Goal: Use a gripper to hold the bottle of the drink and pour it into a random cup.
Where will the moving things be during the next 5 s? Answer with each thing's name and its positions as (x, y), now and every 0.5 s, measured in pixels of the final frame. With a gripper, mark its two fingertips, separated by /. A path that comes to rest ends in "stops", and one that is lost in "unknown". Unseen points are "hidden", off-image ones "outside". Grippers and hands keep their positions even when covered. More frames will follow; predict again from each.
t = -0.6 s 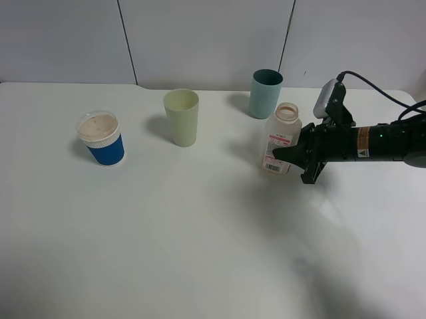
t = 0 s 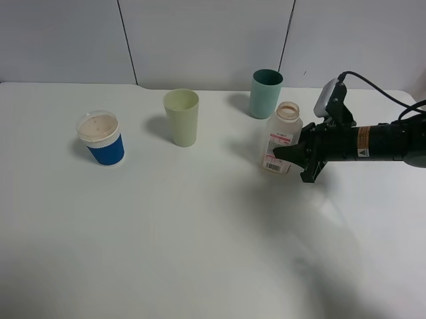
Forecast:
black gripper: (273, 152)/(286, 130) (270, 144)/(290, 118) (268, 136)/(293, 106) (287, 70)/(324, 44) outside outside outside outside outside outside outside

